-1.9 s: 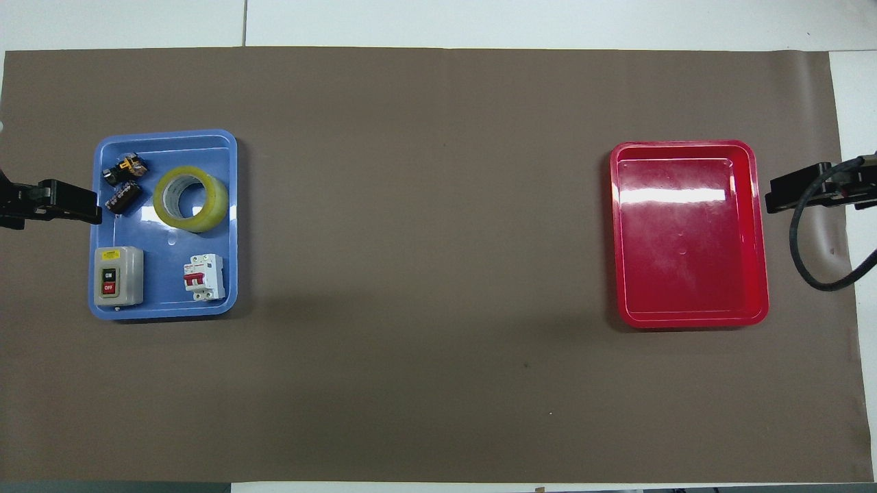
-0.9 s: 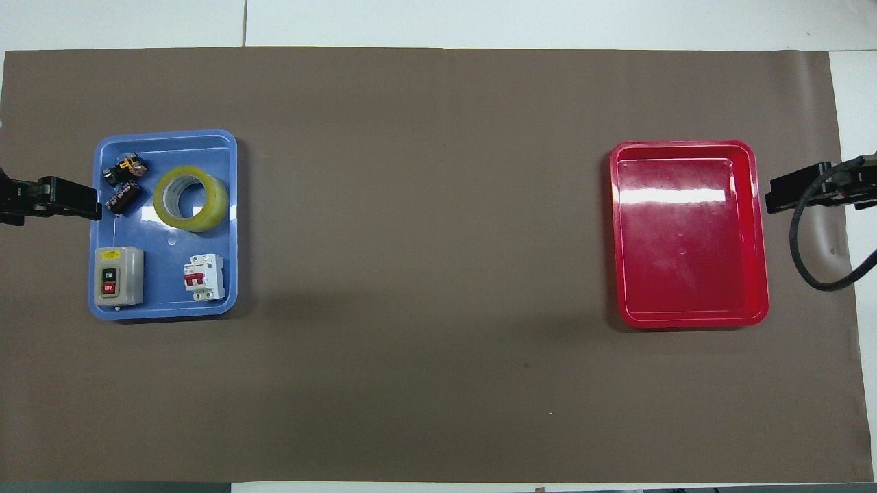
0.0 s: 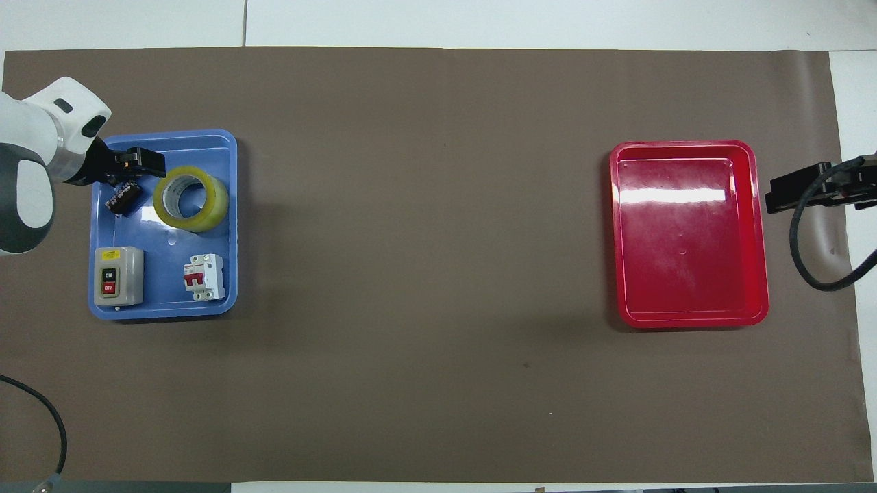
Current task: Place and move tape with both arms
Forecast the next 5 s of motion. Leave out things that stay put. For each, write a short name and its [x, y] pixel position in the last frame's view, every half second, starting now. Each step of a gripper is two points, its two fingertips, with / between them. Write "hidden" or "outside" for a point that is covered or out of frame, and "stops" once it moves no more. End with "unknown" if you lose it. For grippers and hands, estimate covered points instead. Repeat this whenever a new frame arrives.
yellow tape roll: [190, 199] [190, 199] [191, 198] [201, 196] [227, 189] [344, 207] [412, 240] [424, 247] stops
robot's left gripper: [156, 168]/[102, 174] [180, 182]/[130, 186] [183, 197]/[153, 199] [167, 195]/[156, 196] [187, 186]/[175, 186] [321, 208]/[309, 211] [392, 241]/[381, 244] [399, 247]/[389, 250] [407, 244]/[382, 250] [346, 204]/[293, 217] [212, 195]/[150, 204]
robot's right gripper: [857, 199]/[774, 203] [857, 199]/[774, 203] [857, 199]/[774, 203] [857, 199]/[774, 203] [857, 199]/[774, 203] [857, 199]/[774, 203] [857, 199]/[774, 203] [857, 199]/[774, 203] [857, 199]/[774, 203] [859, 199]/[776, 203] [830, 192]/[748, 199]

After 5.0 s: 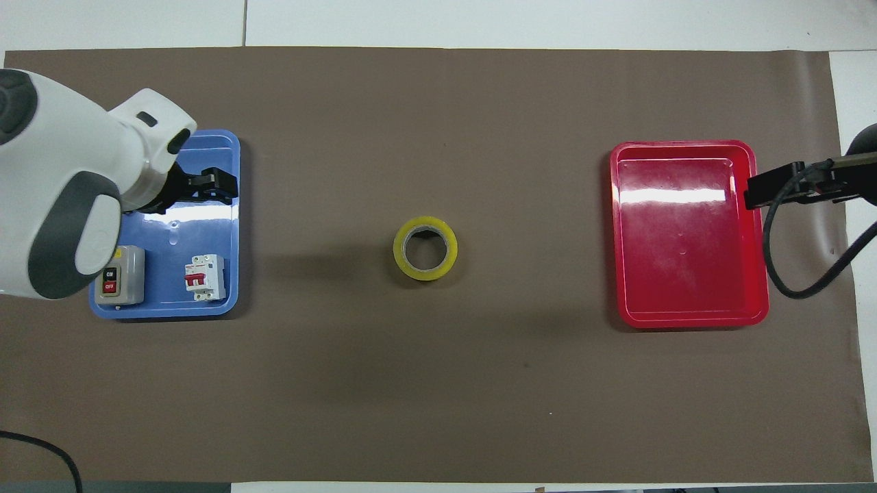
yellow tape roll: [426, 248] [426, 248] [426, 248] [426, 248] [426, 248] [426, 252] [429, 246] [550, 194] [667, 189] [693, 210] [692, 227]
robot's left gripper: [221, 195]/[160, 205] [110, 199]/[40, 206] [81, 203]/[8, 213] [79, 210]/[6, 220] stops
robot's right gripper: [835, 193]/[753, 199] [637, 181]/[567, 187] [515, 212]/[459, 220] [477, 240]/[429, 252] [471, 241]/[425, 252] [458, 247]/[440, 252] [458, 246]/[447, 249] [579, 193]/[566, 193] [699, 188]/[686, 189] [729, 211]/[717, 213] [717, 224]/[706, 226]

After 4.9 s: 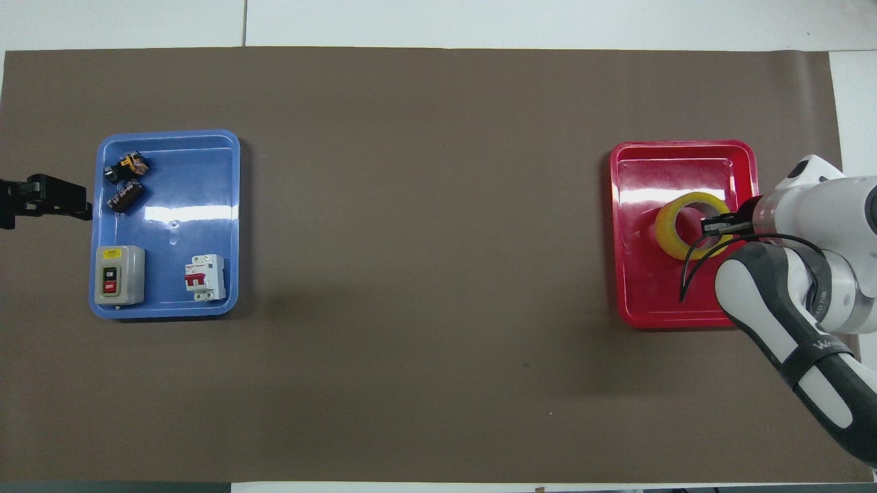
robot's right gripper: [720, 221]/[708, 223] [712, 230]/[701, 232] [737, 213]/[693, 220] [765, 185]/[704, 182] [834, 199]/[757, 192] [870, 205]/[785, 201] [840, 201]/[754, 203] [843, 201]/[758, 202] [849, 201]/[763, 201] [850, 201]/[765, 201] [856, 192]/[771, 193]

